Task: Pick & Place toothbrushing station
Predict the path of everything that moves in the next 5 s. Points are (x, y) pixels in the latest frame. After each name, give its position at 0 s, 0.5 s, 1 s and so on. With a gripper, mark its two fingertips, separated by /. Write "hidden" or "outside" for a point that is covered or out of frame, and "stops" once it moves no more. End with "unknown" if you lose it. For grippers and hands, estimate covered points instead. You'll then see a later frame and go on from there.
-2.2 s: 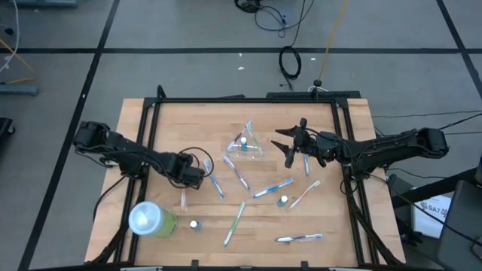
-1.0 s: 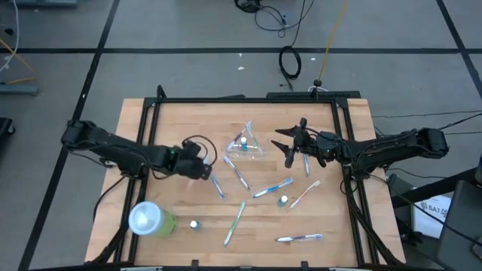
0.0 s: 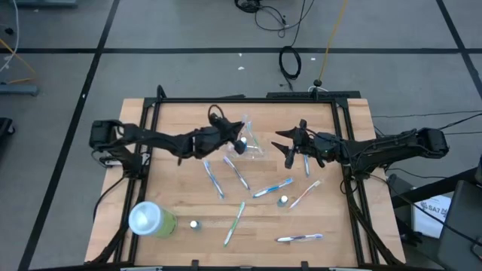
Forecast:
robot's left gripper: (243, 123)/(244, 124) (239, 130)/(240, 130) (240, 131)/(241, 132) (239, 132)/(244, 137) (228, 130)/(233, 135) (222, 137)/(224, 142) (216, 139)/(218, 144) stops
robot's right gripper: (272, 142)/(275, 133) (272, 143)/(276, 134) (272, 142)/(276, 134) (272, 142)/(276, 133) (272, 143)/(276, 134) (274, 173)/(272, 164) (283, 211)/(277, 201) (284, 211)/(277, 200) (283, 200)/(279, 189) (283, 201)/(279, 190) (280, 199)/(278, 194)

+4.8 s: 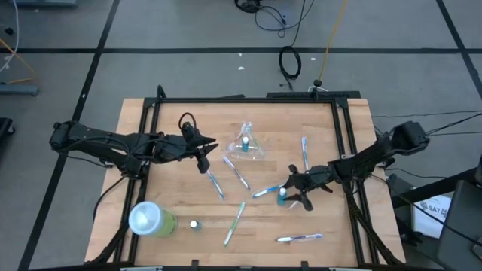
small teal mouthwash bottle: (282, 196) (279, 196) (260, 171) (246, 147) (246, 145) (246, 148) stops
robot's right gripper: (282, 200)/(279, 192) (279, 198)/(277, 193) (257, 163)/(257, 158) (245, 146)/(246, 142) (245, 147)/(247, 141) (244, 146)/(246, 138) (253, 154)/(254, 144) (267, 179)/(266, 169) (282, 181)/(283, 172) (286, 186)/(287, 176) (288, 186)/(288, 180)

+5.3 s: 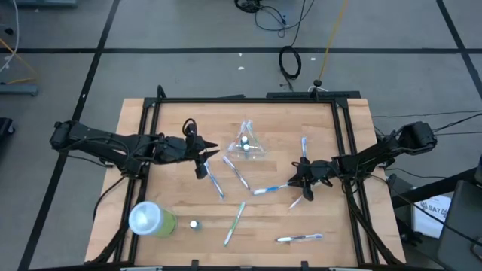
bright blue and white toothbrush: (274, 188) (268, 184) (262, 181) (265, 167) (271, 151) (274, 141) (273, 141) stops
robot's left gripper: (218, 145)/(220, 150) (218, 144)/(220, 149) (218, 144)/(220, 149) (218, 145)/(220, 150) (218, 145)/(220, 150) (218, 145)/(220, 150) (218, 145)/(219, 150) (217, 145)/(219, 150) (217, 161)/(218, 166) (213, 167)/(213, 172) (207, 160)/(211, 163)
robot's right gripper: (288, 185)/(288, 183) (283, 183)/(283, 182) (276, 181)/(276, 181) (282, 145)/(282, 145) (289, 136)/(289, 136) (279, 137)/(279, 137) (270, 141)/(268, 138) (272, 146)/(270, 138) (277, 166)/(277, 158) (281, 158)/(282, 150) (281, 158)/(282, 150)

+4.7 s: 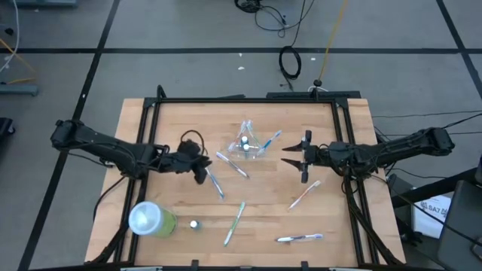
blue and white toothbrush: (214, 179) (214, 179) (212, 179) (211, 177) (206, 175) (206, 176) (205, 176) (203, 176) (204, 166) (214, 144) (228, 130)
robot's left gripper: (209, 159)/(212, 162) (207, 160)/(213, 164) (204, 163)/(211, 165) (204, 158)/(209, 160) (210, 157)/(211, 157) (210, 158)/(215, 160) (205, 163)/(211, 167) (206, 163)/(207, 165) (209, 158)/(209, 158) (219, 129)/(220, 130) (236, 120)/(237, 120)

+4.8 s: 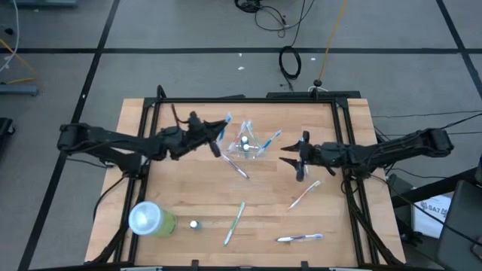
blue and white toothbrush: (223, 130) (236, 129) (236, 135) (235, 138) stops
robot's left gripper: (227, 122)/(227, 122) (240, 121)/(241, 121) (239, 128)/(240, 129) (238, 131)/(239, 133) (234, 128)/(240, 136) (227, 133)/(231, 141) (225, 162)/(224, 172) (209, 200)/(201, 207) (202, 209)/(194, 215) (202, 218)/(192, 222) (198, 225)/(189, 227)
robot's right gripper: (279, 157)/(281, 149) (279, 155)/(281, 148) (279, 155)/(281, 148) (279, 156)/(281, 148) (279, 156)/(281, 148) (279, 156)/(281, 149) (279, 161)/(281, 154) stops

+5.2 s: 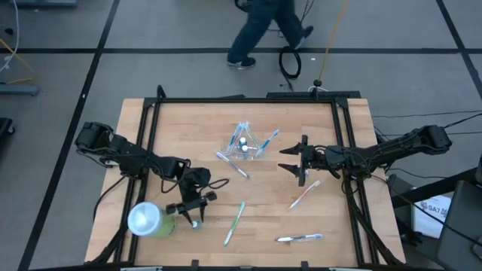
small teal mouthwash bottle: (195, 225) (195, 225) (195, 225) (195, 225) (196, 225) (207, 216) (231, 190) (247, 147) stops
robot's left gripper: (202, 223)/(192, 226) (200, 224)/(190, 227) (200, 225)/(191, 228) (200, 225)/(190, 228) (198, 224)/(191, 227) (202, 223)/(196, 225) (240, 184)/(236, 188) (249, 144)/(249, 149) (251, 142)/(250, 147) (249, 143)/(249, 147) (250, 146)/(250, 151)

